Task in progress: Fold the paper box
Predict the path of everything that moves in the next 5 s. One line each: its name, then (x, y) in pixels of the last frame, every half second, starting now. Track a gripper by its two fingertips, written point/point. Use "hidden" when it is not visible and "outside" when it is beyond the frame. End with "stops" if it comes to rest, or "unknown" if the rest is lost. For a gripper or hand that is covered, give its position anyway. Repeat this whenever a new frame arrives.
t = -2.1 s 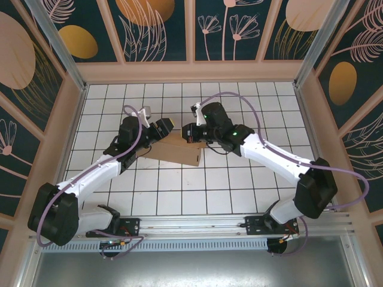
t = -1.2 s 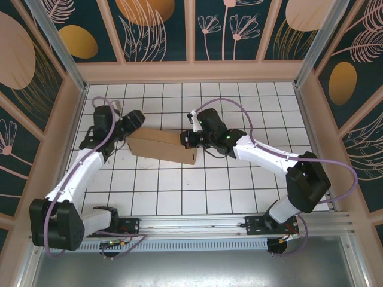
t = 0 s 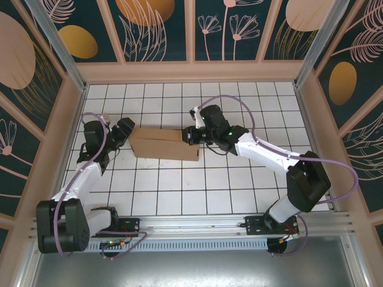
brown cardboard box: (165, 143) (171, 143) (170, 143) (170, 142) (170, 142) (171, 141) (174, 139) (177, 134) stops
robot's left gripper: (128, 130)/(133, 122) (131, 135)/(139, 126) (117, 133)/(128, 125) (112, 130)/(123, 124) (113, 113)/(128, 111) (111, 101)/(129, 98) (124, 120)/(136, 123) (125, 106)/(140, 113) (125, 105)/(136, 114) (128, 111)/(136, 118) (130, 113)/(136, 118)
robot's right gripper: (182, 135)/(185, 135) (188, 123)/(199, 118) (205, 132)/(214, 122) (205, 134)/(210, 128) (206, 131)/(207, 130) (210, 126)/(210, 125) (212, 122)/(212, 122) stops

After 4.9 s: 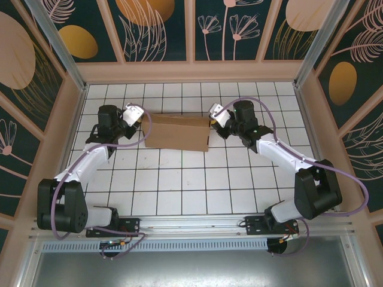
brown cardboard box: (176, 132) (175, 132) (174, 133) (174, 133) (173, 132) (175, 135) (176, 136) (172, 140) (167, 146) stops
robot's left gripper: (131, 114)/(137, 119) (123, 111)/(132, 117) (125, 108)/(134, 115) (129, 108)/(135, 113) (135, 113)/(135, 114) (132, 113)/(134, 114) (131, 118)/(136, 122) (128, 117)/(132, 119) (125, 114)/(129, 115) (125, 108)/(127, 108) (130, 112)/(132, 112)
robot's right gripper: (212, 122)/(213, 121) (212, 122)/(212, 121) (210, 123)/(211, 122) (210, 124)/(211, 123) (210, 124)/(211, 123) (212, 125)/(213, 124) (214, 128)/(215, 127) (208, 138)/(208, 136) (203, 146)/(206, 135) (180, 129)/(186, 107) (168, 143)/(173, 127)

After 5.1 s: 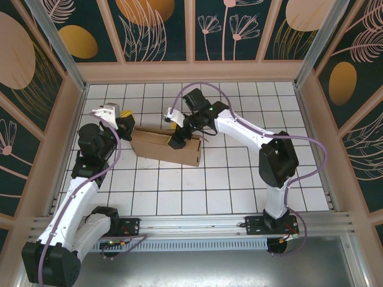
brown cardboard box: (166, 146) (166, 147) (171, 148) (169, 147) (169, 148) (166, 151) (168, 151) (184, 142) (187, 139) stops
robot's left gripper: (129, 111)/(132, 112) (129, 110)/(131, 111) (129, 110)/(131, 111) (129, 111)/(131, 111) (129, 111)/(131, 111) (130, 112)/(131, 112) (130, 112)/(130, 112) (131, 112)/(132, 112) (135, 108)/(141, 112) (146, 112)/(152, 121) (150, 117)/(153, 123)
robot's right gripper: (168, 144)/(172, 129) (171, 137)/(172, 132) (176, 137)/(179, 127) (174, 145)/(178, 131) (172, 145)/(175, 131) (168, 153)/(171, 136) (172, 149)/(174, 135) (189, 138)/(193, 124) (193, 132)/(198, 116) (207, 121)/(215, 106) (223, 127)/(231, 116)

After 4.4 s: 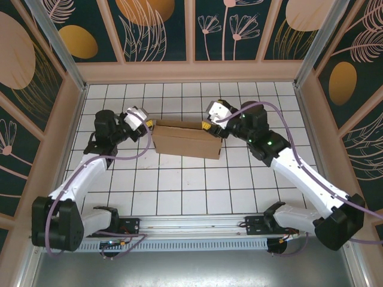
brown cardboard box: (187, 139) (188, 139) (188, 138) (188, 137) (189, 136) (189, 136) (190, 132) (191, 130) (191, 130) (190, 130) (188, 132)
robot's left gripper: (143, 112)/(150, 120) (149, 116)/(153, 122) (151, 117)/(152, 118) (152, 118)/(152, 118) (152, 118)/(152, 118) (152, 120)/(152, 120) (152, 121)/(152, 121) (151, 123)/(151, 123) (152, 123)/(152, 124) (152, 124)/(152, 124) (153, 127)/(153, 127)
robot's right gripper: (204, 122)/(212, 106) (222, 126)/(231, 114) (226, 126)/(234, 116) (224, 127)/(231, 118) (222, 120)/(226, 115) (191, 139)/(195, 115) (191, 145)/(190, 122) (187, 137)/(187, 115) (189, 135)/(188, 114) (189, 131)/(188, 111) (183, 126)/(183, 105)

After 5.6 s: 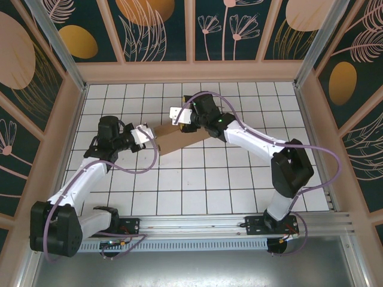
brown cardboard box: (186, 131) (186, 128) (185, 125) (186, 121) (184, 115) (189, 126) (190, 129) (193, 131) (194, 131) (193, 130) (190, 130)
robot's left gripper: (152, 131)/(152, 131) (153, 133)/(153, 133) (153, 128)/(155, 129) (152, 122)/(155, 123) (156, 121)/(159, 122) (154, 127)/(159, 128) (162, 126)/(163, 125) (162, 131)/(164, 130) (159, 123)/(165, 122) (163, 124)/(165, 123) (160, 123)/(161, 123)
robot's right gripper: (182, 123)/(184, 103) (181, 121)/(184, 102) (180, 119)/(185, 101) (181, 119)/(185, 103) (181, 130)/(185, 114) (186, 135)/(192, 119) (207, 107)/(207, 107) (212, 128)/(214, 128) (226, 114)/(236, 117) (222, 121)/(231, 125) (215, 122)/(221, 129)

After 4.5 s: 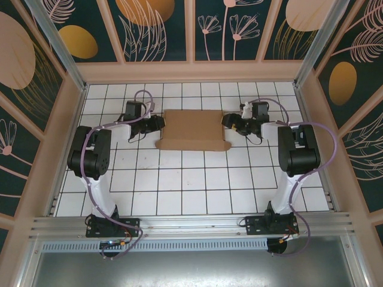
brown cardboard box: (193, 130) (190, 130) (187, 131) (184, 131) (182, 128) (183, 127) (193, 126) (197, 126) (199, 120) (198, 119) (194, 115)
robot's left gripper: (162, 124)/(164, 123) (160, 123)/(161, 123) (156, 120)/(157, 120) (156, 121)/(156, 120) (153, 120)/(153, 120) (152, 121)/(153, 120) (165, 118)/(177, 124) (180, 130)/(188, 142) (185, 122)/(190, 134) (185, 121)/(189, 133) (183, 115)/(185, 122)
robot's right gripper: (222, 121)/(231, 126) (214, 122)/(220, 129) (215, 123)/(216, 133) (217, 126)/(225, 134) (210, 122)/(216, 131) (202, 125)/(205, 131) (215, 126)/(217, 133) (218, 127)/(219, 134) (220, 123)/(220, 131) (220, 122)/(220, 130) (218, 119)/(217, 126)

